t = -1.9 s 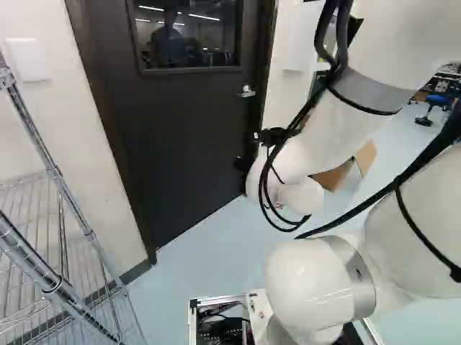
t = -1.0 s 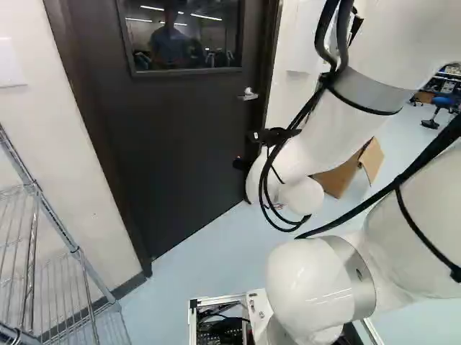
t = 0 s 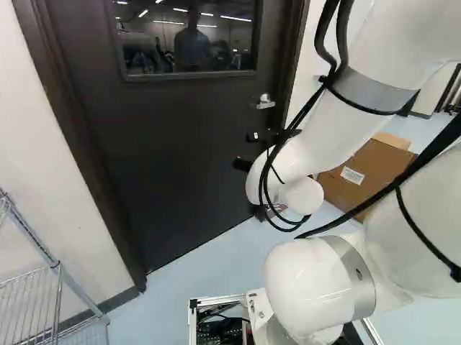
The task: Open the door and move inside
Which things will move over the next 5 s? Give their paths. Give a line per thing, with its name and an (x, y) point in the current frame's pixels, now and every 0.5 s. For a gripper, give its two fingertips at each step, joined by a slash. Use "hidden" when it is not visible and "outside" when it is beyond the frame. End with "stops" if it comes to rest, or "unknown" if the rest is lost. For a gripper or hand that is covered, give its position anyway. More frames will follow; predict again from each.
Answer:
dark door with window: (173, 116) (157, 121) (153, 125) (149, 128) (147, 129) (148, 128) (158, 123) (163, 119) stops

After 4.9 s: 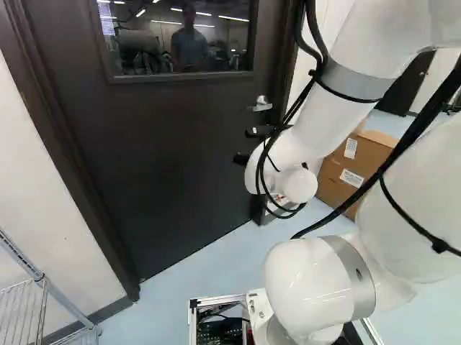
robot's right gripper: (239, 153)/(269, 152) (239, 147)/(269, 146) (241, 136)/(270, 136) (241, 126)/(270, 126) (240, 117)/(269, 116) (241, 109)/(270, 107) (243, 103)/(272, 98) (244, 98)/(273, 89) (245, 97)/(272, 84) (243, 97)/(268, 84) (241, 98)/(266, 85)

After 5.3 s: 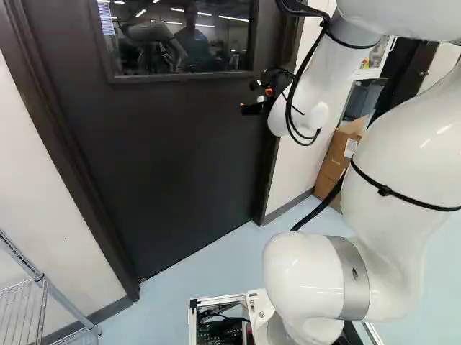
robot's right gripper: (241, 103)/(265, 90) (240, 110)/(264, 98) (239, 117)/(262, 105) (239, 124)/(261, 113) (238, 126)/(260, 115) (239, 126)/(262, 116) (240, 120)/(263, 109) (240, 112)/(264, 100) (240, 105)/(263, 93) (239, 108)/(262, 96) (238, 115)/(261, 104)

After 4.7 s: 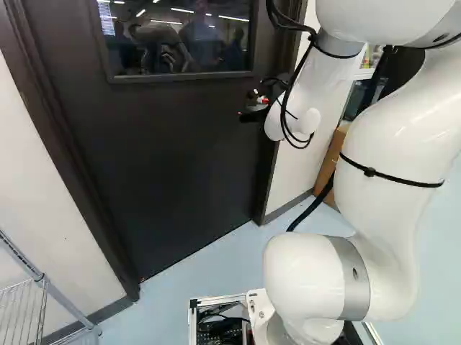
dark door with window: (164, 118) (164, 118) (164, 118) (163, 117) (162, 116) (162, 116) (160, 115) (159, 115) (157, 114) (154, 113) (152, 111)
robot's right gripper: (239, 111)/(262, 100) (238, 118)/(260, 107) (238, 125)/(260, 114) (239, 131)/(261, 121) (239, 132)/(260, 122) (234, 133)/(254, 121) (227, 132)/(246, 120) (220, 130)/(238, 118) (214, 127)/(231, 115) (212, 124)/(228, 112) (211, 123)/(226, 110)

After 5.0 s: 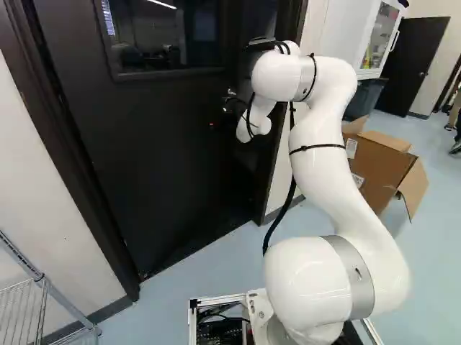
robot's right gripper: (211, 123)/(226, 110) (211, 124)/(227, 111) (212, 125)/(229, 113) (214, 127)/(233, 115) (217, 128)/(237, 118) (220, 130)/(243, 122) (225, 132)/(249, 125) (233, 134)/(260, 130) (243, 138)/(272, 138) (247, 143)/(277, 143) (247, 143)/(277, 144)

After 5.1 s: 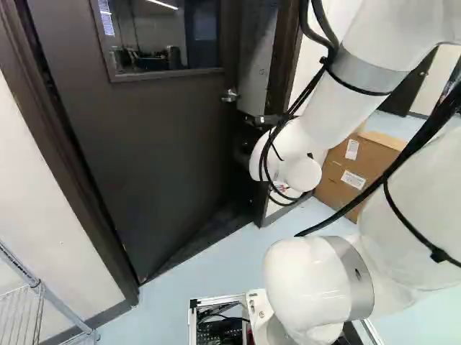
dark door with window: (151, 113) (149, 116) (149, 120) (150, 123) (153, 124) (159, 125) stops
robot's right gripper: (247, 143)/(277, 144) (247, 143)/(277, 144) (247, 143)/(277, 144) (247, 143)/(277, 144) (247, 143)/(277, 144) (247, 143)/(277, 144) (247, 143)/(277, 144) (246, 142)/(277, 143) (248, 141)/(278, 144) (245, 139)/(274, 143) (239, 137)/(267, 141)

